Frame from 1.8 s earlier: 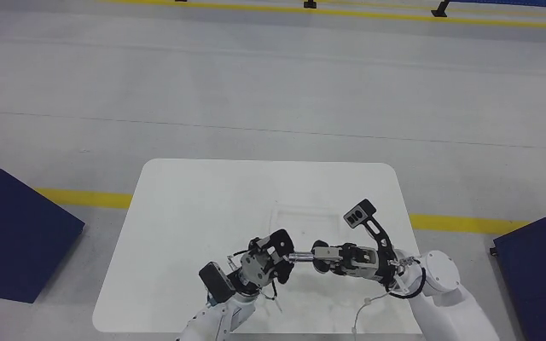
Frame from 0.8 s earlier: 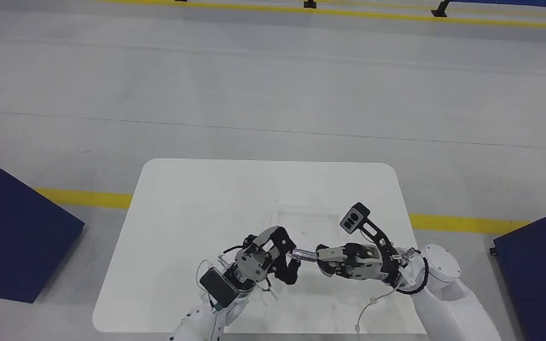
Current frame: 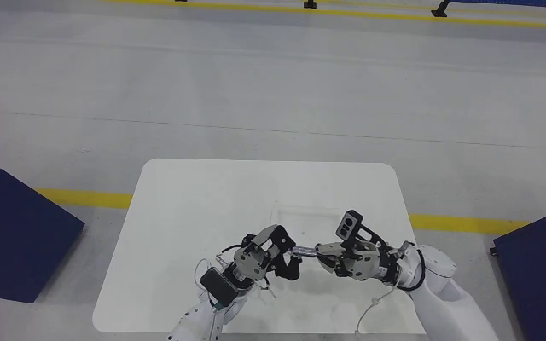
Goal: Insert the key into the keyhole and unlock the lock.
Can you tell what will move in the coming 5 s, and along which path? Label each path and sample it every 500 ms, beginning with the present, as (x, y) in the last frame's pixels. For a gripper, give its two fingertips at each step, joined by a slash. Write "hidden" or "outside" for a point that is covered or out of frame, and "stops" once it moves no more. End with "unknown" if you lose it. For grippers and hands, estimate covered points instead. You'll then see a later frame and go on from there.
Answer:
robot's right gripper: (315, 248)/(314, 249) (315, 251)/(314, 251) (313, 253)/(313, 254) (313, 252)/(313, 253) (311, 252)/(311, 252) (312, 255)/(312, 256) (311, 257)/(311, 258) (310, 258)/(309, 258) (312, 245)/(312, 246) stops

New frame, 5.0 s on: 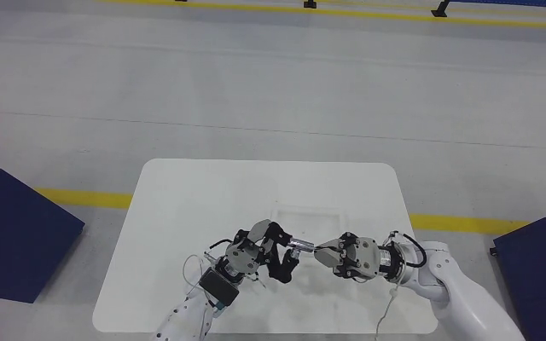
black chain lock with silver cylinder: (283, 250) (283, 248) (281, 254) (277, 264) (277, 263) (270, 256) (253, 238) (236, 220) (228, 212) (237, 221) (245, 230)
small silver key: (318, 248) (318, 248) (304, 256) (286, 266) (290, 260) (284, 254) (269, 239) (255, 225) (248, 220) (252, 232) (257, 244)
robot's left gripper: (275, 225)/(276, 227) (274, 225)/(275, 226) (270, 223)/(271, 224) (269, 222)/(271, 223) (269, 221)/(270, 223) (269, 221)/(270, 223) (250, 209)/(252, 210) (217, 169)/(219, 170) (239, 180)/(240, 182) (246, 199)/(247, 200) (242, 216)/(242, 217)
robot's right gripper: (314, 244)/(314, 244) (314, 244)/(314, 244) (314, 240)/(313, 247) (316, 226)/(312, 260) (342, 215)/(315, 270) (354, 200)/(325, 237) (355, 213)/(334, 227) stops

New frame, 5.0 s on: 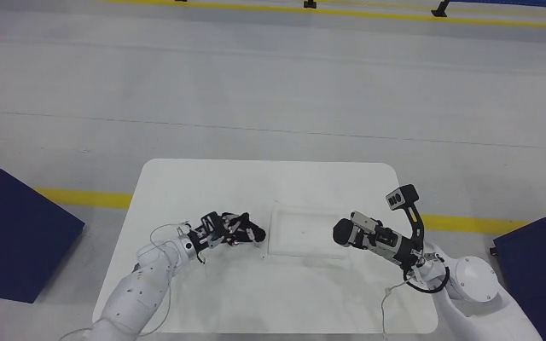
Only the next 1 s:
small silver key: (257, 244) (256, 254) (260, 271)
robot's left gripper: (242, 216)/(242, 217) (238, 224)/(238, 225) (225, 207)/(243, 243)

